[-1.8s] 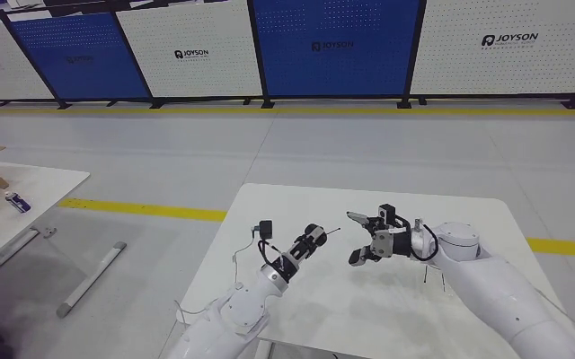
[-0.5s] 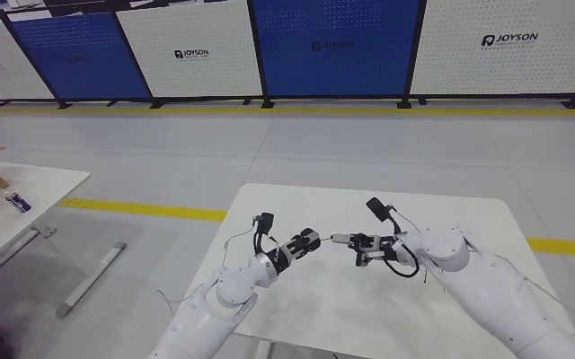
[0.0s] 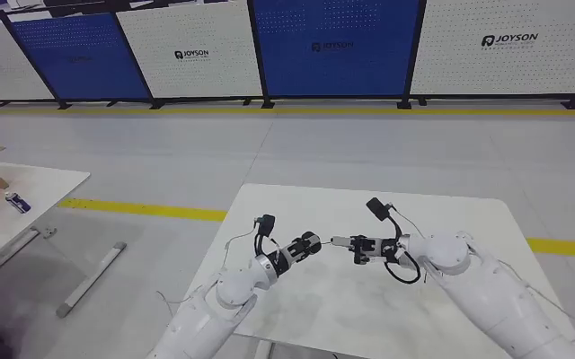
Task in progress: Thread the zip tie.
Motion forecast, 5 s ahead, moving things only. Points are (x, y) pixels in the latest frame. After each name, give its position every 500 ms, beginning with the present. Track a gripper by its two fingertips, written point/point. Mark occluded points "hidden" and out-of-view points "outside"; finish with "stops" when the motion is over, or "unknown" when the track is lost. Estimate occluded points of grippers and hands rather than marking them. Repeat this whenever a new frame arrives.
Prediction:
black zip tie: (321, 243) (324, 247) (326, 249) (326, 248) (327, 248) (328, 246) (331, 241) (333, 239) stops
robot's left gripper: (319, 235)/(319, 235) (323, 238)/(323, 238) (325, 240)/(326, 240) (325, 239)/(325, 239) (326, 238)/(326, 238) (325, 239)/(327, 238) (295, 226)/(322, 227) (282, 214)/(321, 234) (285, 220)/(324, 239) (289, 226)/(316, 224) (280, 216)/(322, 248)
robot's right gripper: (332, 239)/(353, 254) (332, 242)/(347, 253) (333, 242)/(340, 248) (334, 245)/(335, 246) (334, 245)/(336, 246) (335, 245)/(336, 245) (342, 239)/(342, 240) stops

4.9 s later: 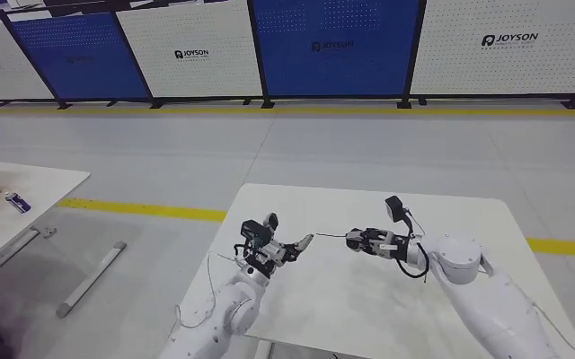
black zip tie: (334, 236) (332, 236) (330, 236) (330, 239) (331, 245) (331, 248) (331, 250) (331, 253) stops
robot's left gripper: (273, 213)/(315, 237) (278, 213)/(320, 247) (299, 210)/(324, 251) (299, 210)/(324, 252) (298, 207)/(312, 257) (307, 216)/(322, 270) (305, 215)/(321, 267) (312, 219)/(329, 270) (314, 223)/(331, 274) (321, 232)/(334, 280) (331, 248)/(337, 269)
robot's right gripper: (345, 235)/(345, 236) (343, 236)/(343, 237) (341, 236)/(341, 236) (341, 237)/(341, 238) (340, 243)/(340, 243) (340, 245)/(341, 245) (340, 248)/(340, 248) (337, 253)/(337, 253) stops

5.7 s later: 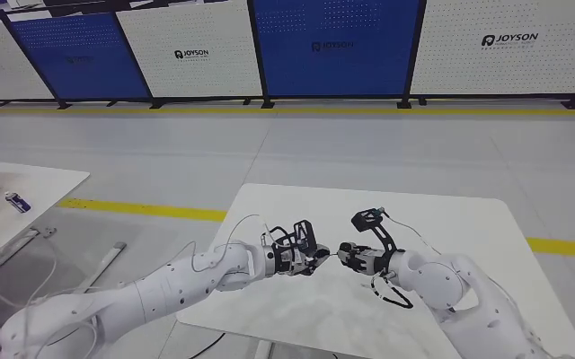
black zip tie: (330, 255) (330, 255) (330, 255) (329, 255) (327, 252) (325, 249) (323, 246) (324, 249) (326, 251) stops
robot's left gripper: (331, 255)/(331, 256) (326, 239)/(334, 269) (332, 255)/(332, 255) (333, 256)/(333, 257) (319, 244)/(319, 245) (318, 244)/(318, 244) (323, 245)/(323, 246) (325, 248)/(325, 249) (329, 253)/(329, 253) stops
robot's right gripper: (337, 253)/(337, 253) (337, 253)/(337, 253) (337, 253)/(337, 253) (334, 253)/(341, 251) (343, 247)/(366, 256) (346, 246)/(365, 259) (348, 243)/(356, 267) (349, 241)/(354, 270) (346, 237)/(348, 263) (339, 245)/(340, 259) (338, 249)/(339, 254)

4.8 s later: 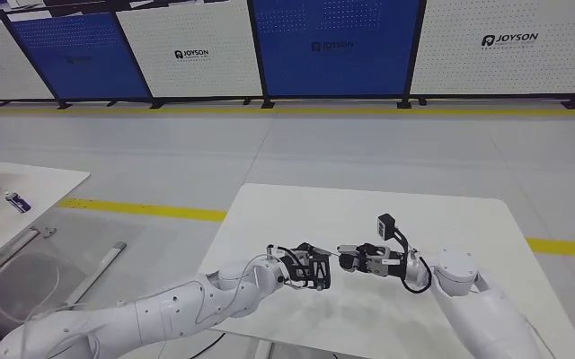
black zip tie: (328, 252) (332, 257) (335, 255) (338, 254) (341, 252) (341, 248) (342, 246) (337, 240) (332, 236) (332, 235) (328, 238)
robot's left gripper: (329, 252)/(329, 252) (332, 255)/(332, 256) (315, 224)/(324, 263) (298, 213)/(318, 261) (289, 219)/(314, 254) (289, 220)/(313, 229) (292, 238)/(307, 227) (298, 250)/(310, 233) (308, 243)/(317, 219) (319, 242)/(326, 218) (321, 245)/(329, 220)
robot's right gripper: (337, 246)/(339, 258) (339, 252)/(340, 253) (343, 253)/(343, 253) (345, 252)/(345, 253) (346, 254)/(346, 254) (348, 249)/(348, 249) (350, 247)/(350, 247) (350, 237)/(350, 237) (338, 235)/(338, 235) (338, 235)/(338, 235) (334, 238)/(334, 238)

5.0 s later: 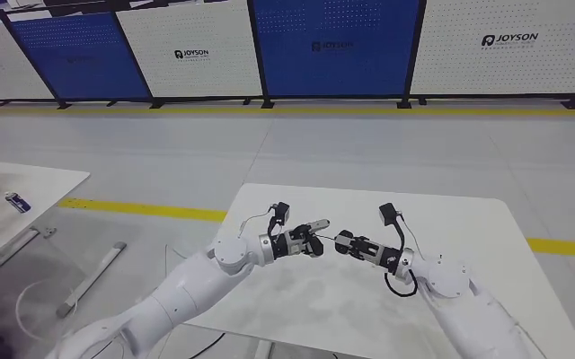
black zip tie: (328, 238) (328, 238) (328, 238) (328, 238) (327, 238) (327, 238) (327, 238) (324, 238) (323, 238) (319, 239) (312, 226)
robot's left gripper: (321, 245)/(329, 220) (324, 241)/(329, 222) (326, 234)/(328, 226) (327, 234)/(328, 231) (325, 233)/(326, 230) (325, 234)/(326, 233) (326, 235)/(326, 234) (327, 236)/(327, 236) (326, 237)/(326, 237) (321, 239)/(321, 238) (318, 224)/(318, 224)
robot's right gripper: (334, 238)/(334, 238) (334, 238)/(334, 238) (334, 238)/(334, 238) (334, 238)/(334, 238) (334, 238)/(334, 238) (334, 238)/(334, 238) (334, 238)/(334, 238) (337, 237)/(337, 237) (363, 229)/(363, 241) stops

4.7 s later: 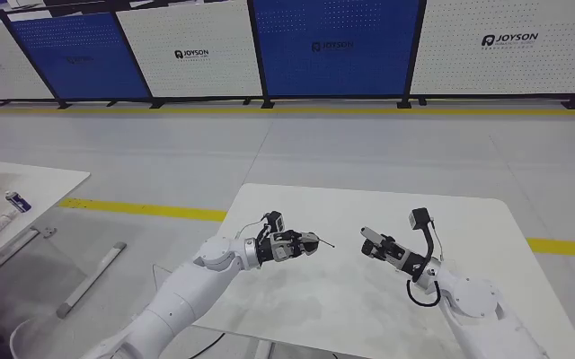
black zip tie: (317, 239) (309, 218) (300, 197) (305, 204) (308, 221) (308, 223) (307, 210) (301, 197) (308, 208) (314, 222) (317, 239)
robot's left gripper: (320, 237)/(320, 237) (311, 202)/(310, 201) (307, 196)/(307, 196) (304, 193)/(304, 193) (311, 223)/(312, 223) (311, 223)/(312, 223) (309, 202)/(309, 202) (306, 200)/(306, 199) (314, 224)/(314, 223) (312, 213)/(312, 213) (321, 238)/(321, 238)

